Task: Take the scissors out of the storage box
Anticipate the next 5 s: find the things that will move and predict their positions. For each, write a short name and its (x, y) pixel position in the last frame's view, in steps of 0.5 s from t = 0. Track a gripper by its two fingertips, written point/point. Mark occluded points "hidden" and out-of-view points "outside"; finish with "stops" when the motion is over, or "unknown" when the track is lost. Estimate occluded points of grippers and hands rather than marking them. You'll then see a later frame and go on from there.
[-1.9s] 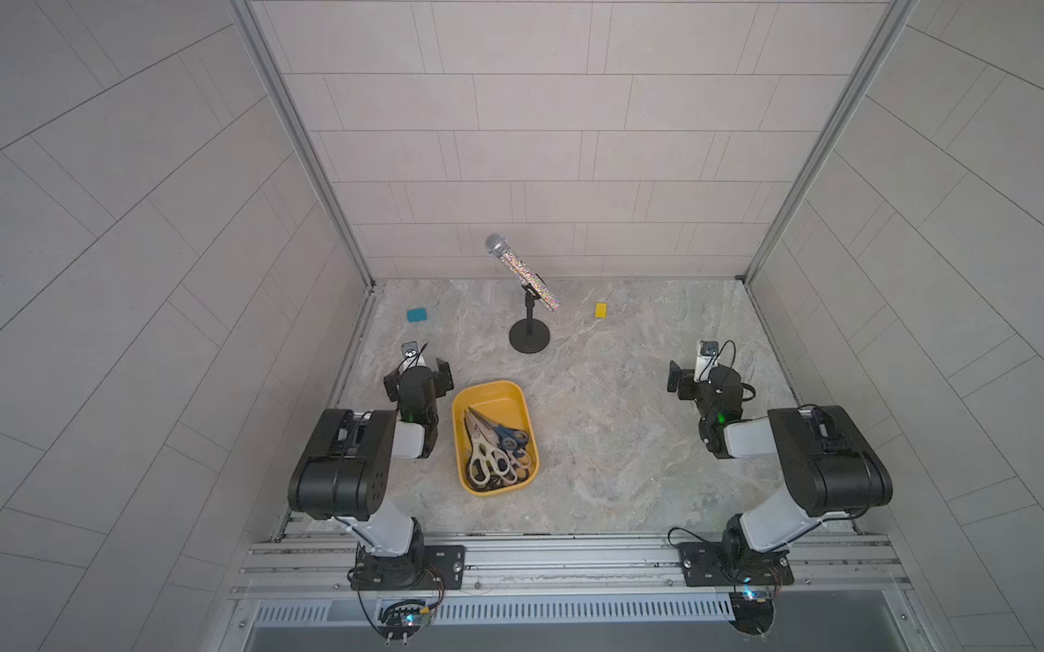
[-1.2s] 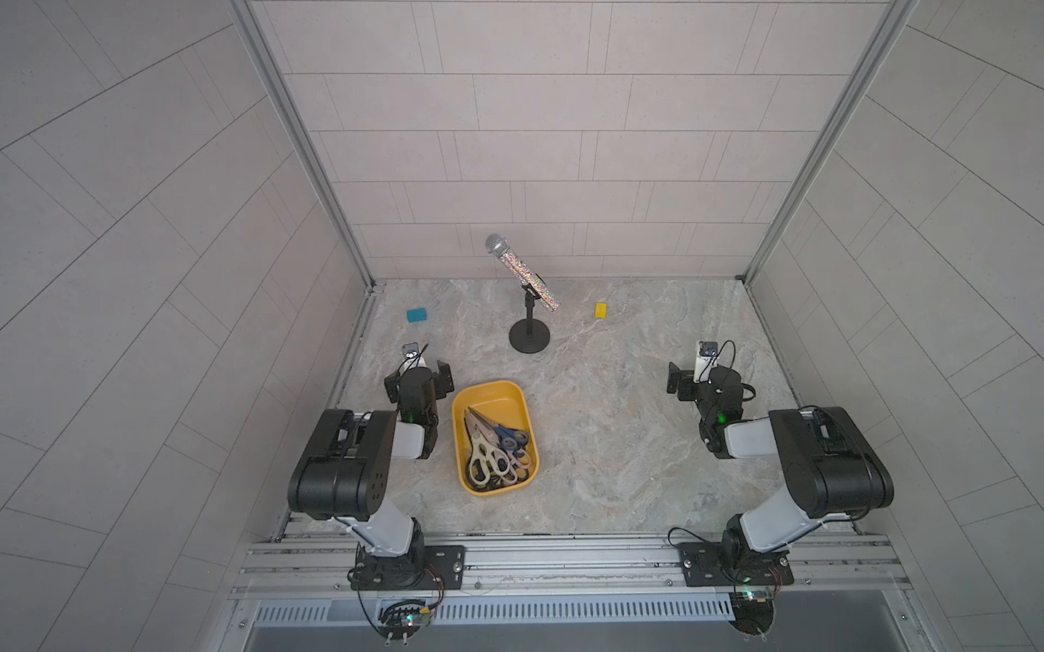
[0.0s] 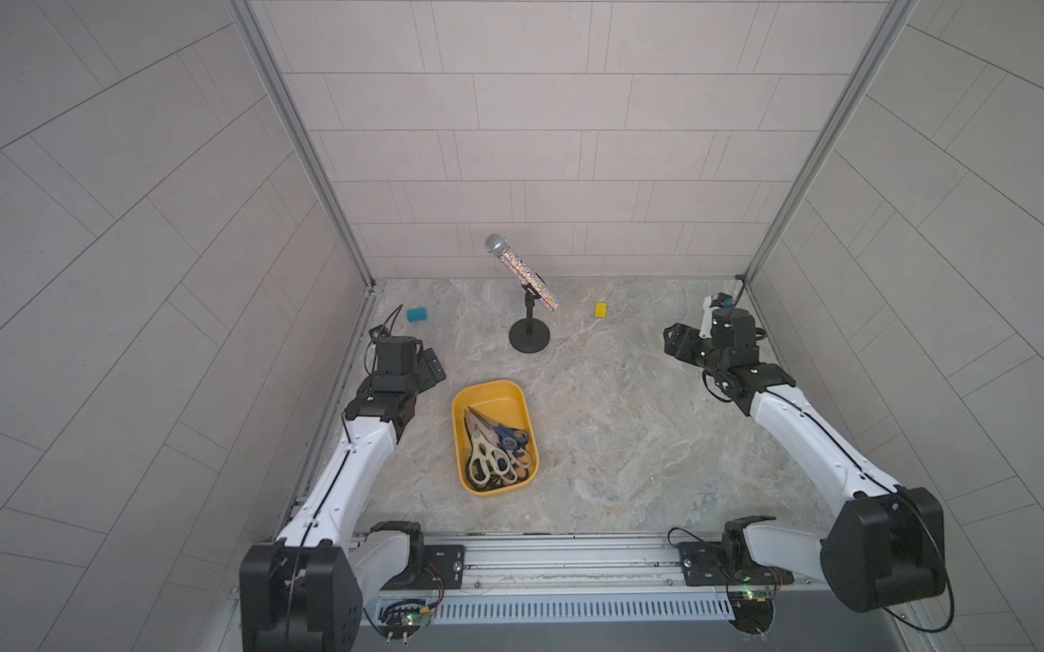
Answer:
small blue-handled scissors: (504, 434) (504, 434) (504, 434) (504, 434) hidden hidden hidden hidden hidden hidden (666, 373)
left gripper: (388, 362)/(432, 350) (421, 373)/(445, 380) (418, 401)/(440, 409) (413, 400)/(435, 413) (411, 399)/(432, 414) (411, 399)/(432, 414) (411, 399)/(432, 414) (411, 399)/(432, 414) (413, 398)/(435, 412) (417, 395)/(440, 410) (428, 389)/(449, 406)
right gripper: (669, 329)/(701, 339) (590, 393)/(602, 412) (509, 425)/(520, 438) (502, 432)/(515, 444) (498, 437)/(511, 449) (498, 441)/(509, 451) (500, 445)/(507, 452) (499, 441)/(505, 446) (550, 417)/(557, 421) (637, 385)/(645, 387) (658, 381)/(667, 383)

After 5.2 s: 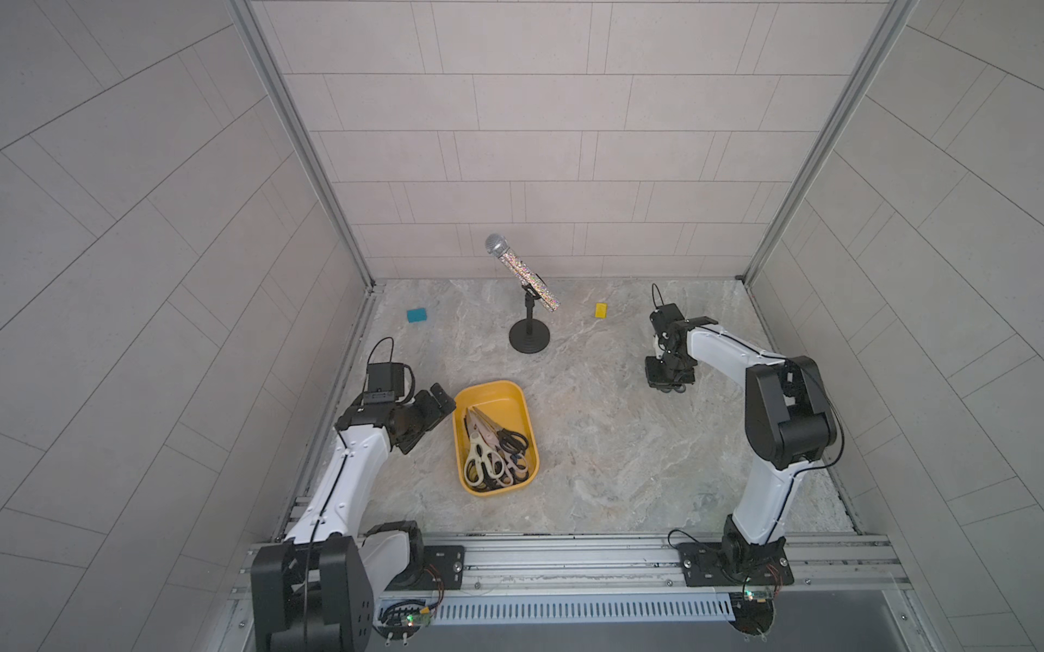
left gripper: (434, 386)/(454, 404) (432, 387)/(452, 405) (430, 387)/(450, 405) (426, 389)/(446, 406) stops
right gripper: (661, 383)/(669, 385) (630, 387)/(639, 393) (599, 390)/(609, 402) (563, 400)/(574, 416) (506, 435)/(519, 448) (502, 439)/(515, 451) (501, 442)/(514, 453) (502, 445)/(512, 453) (506, 448)/(512, 453) (520, 426)/(527, 431) (566, 393)/(572, 397)

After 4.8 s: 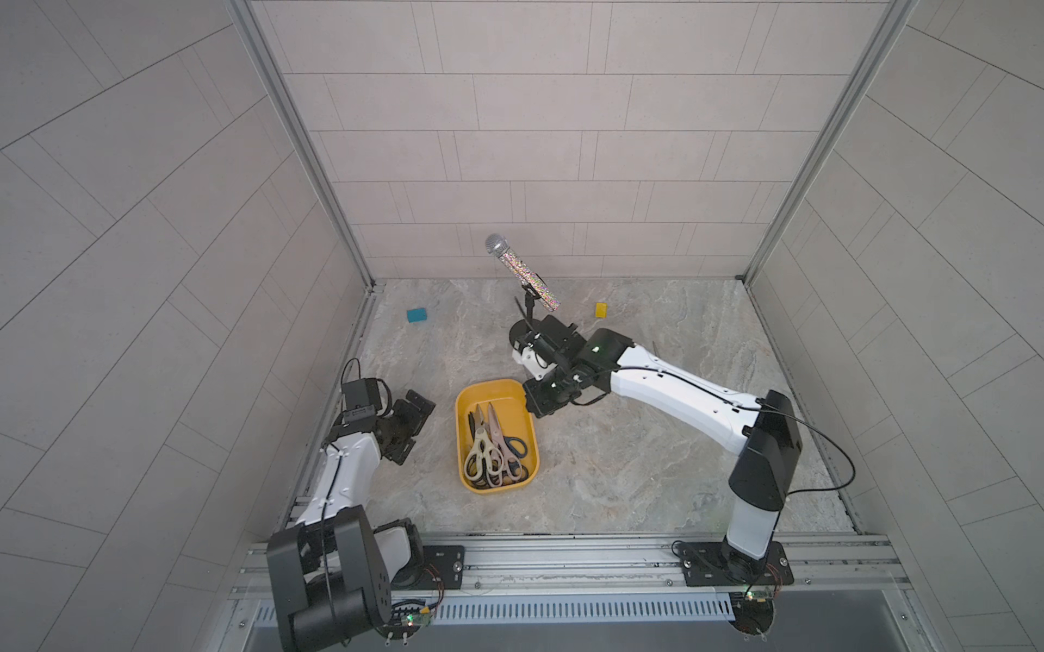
left gripper: (413, 390)/(436, 404) (426, 391)/(446, 410) (433, 394)/(451, 415) (434, 394)/(452, 416) (434, 394)/(452, 416) (433, 394)/(452, 416) (418, 390)/(440, 407) (413, 387)/(436, 403) stops
right gripper: (535, 407)/(542, 412) (611, 371)/(618, 374) (625, 373)/(632, 376) (621, 381)/(630, 385) (614, 373)/(627, 380) (569, 395)/(582, 407) (516, 439)/(530, 452) (498, 453)/(512, 465) (497, 454)/(507, 463) (498, 456)/(504, 461) (503, 443)/(509, 448)

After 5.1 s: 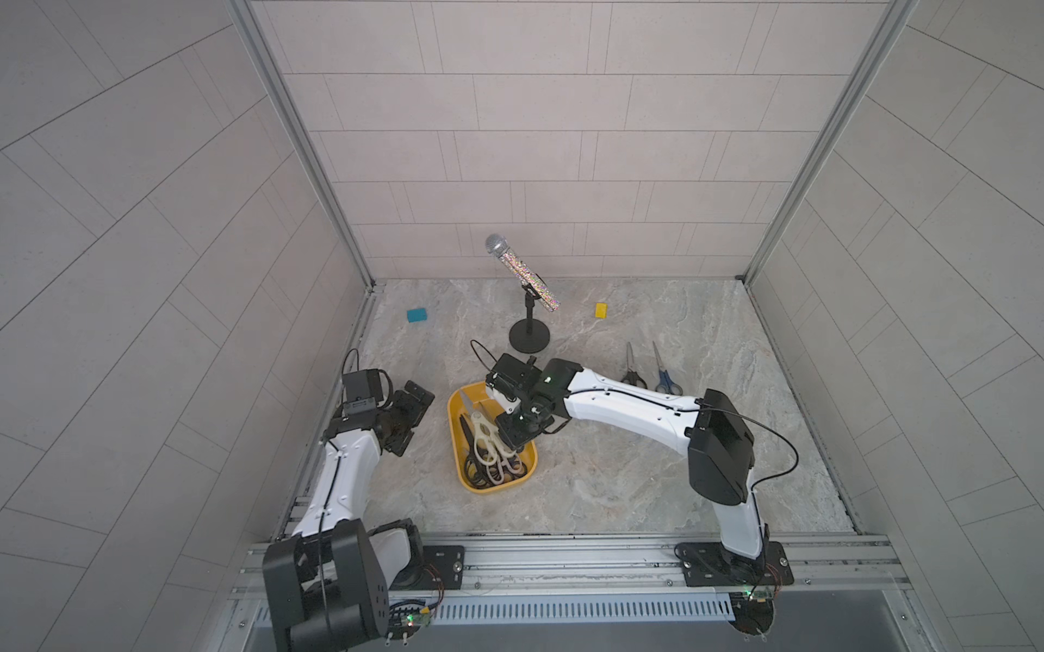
cream kitchen scissors: (485, 434) (553, 378) (592, 367) (589, 375) stops
left gripper: (411, 381)/(434, 396) (413, 383)/(436, 398) (434, 385)/(452, 406) (436, 388)/(454, 409) (436, 388)/(454, 409) (437, 387)/(455, 407) (426, 388)/(446, 406) stops
right gripper: (504, 440)/(511, 445) (569, 393)/(576, 398) (599, 381)/(605, 385) (597, 388)/(604, 393) (593, 387)/(605, 395) (574, 385)/(586, 397) (533, 422)/(546, 436) (509, 442)/(522, 455) (502, 447)/(516, 460) (504, 455)/(514, 463) (506, 456)/(512, 463)

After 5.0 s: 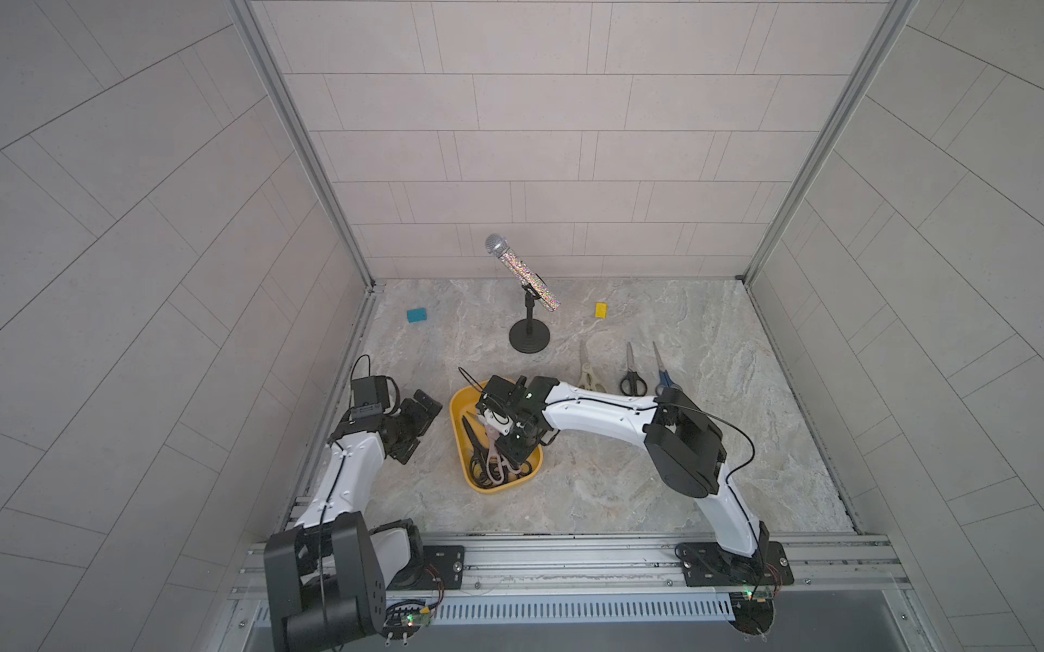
pink scissors: (499, 450) (501, 438) (527, 397) (550, 385) stops
left gripper: (421, 391)/(442, 407) (421, 391)/(442, 407) (421, 393)/(442, 409) (427, 389)/(446, 409) (436, 392)/(452, 414) (444, 399)/(457, 423) (451, 403)/(463, 427) (456, 403)/(467, 424) stops
right gripper: (506, 456)/(512, 463) (510, 447)/(516, 453) (539, 411)/(546, 416) (557, 399)/(563, 404) (557, 399)/(566, 405) (555, 389)/(566, 399) (567, 380)/(579, 393) (572, 395)/(584, 408) (549, 420)/(563, 433) (525, 436)/(540, 449) (509, 438)/(524, 451)

